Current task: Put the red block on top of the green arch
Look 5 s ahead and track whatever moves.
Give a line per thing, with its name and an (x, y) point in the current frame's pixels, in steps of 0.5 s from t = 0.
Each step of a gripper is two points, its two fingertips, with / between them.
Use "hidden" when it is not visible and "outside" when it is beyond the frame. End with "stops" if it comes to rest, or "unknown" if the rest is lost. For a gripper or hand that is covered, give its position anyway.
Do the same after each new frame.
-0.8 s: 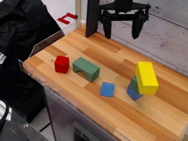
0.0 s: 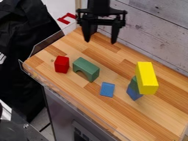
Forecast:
red cube block: (62, 64) (62, 64) (62, 64) (62, 64) (62, 64) (62, 64) (62, 64) (62, 64) (61, 64) (60, 60) (63, 44)
black robot gripper: (87, 42)/(113, 44) (69, 48)/(95, 50) (57, 52)/(82, 54) (53, 52)/(77, 55) (50, 55)/(74, 57) (47, 59)/(71, 61) (45, 62)/(69, 63) (46, 65)/(69, 66) (48, 68)/(68, 69) (52, 65)/(67, 65) (54, 48)/(71, 50)

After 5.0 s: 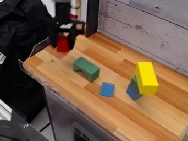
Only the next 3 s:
red cube block: (63, 44) (83, 30) (87, 41) (90, 52) (90, 57) (89, 59) (89, 62)
black robot gripper: (54, 48)/(71, 50) (74, 33)/(91, 36) (77, 45)/(94, 47) (81, 57)/(98, 59) (80, 62)/(97, 63) (79, 63)/(98, 65) (77, 65)/(98, 66)

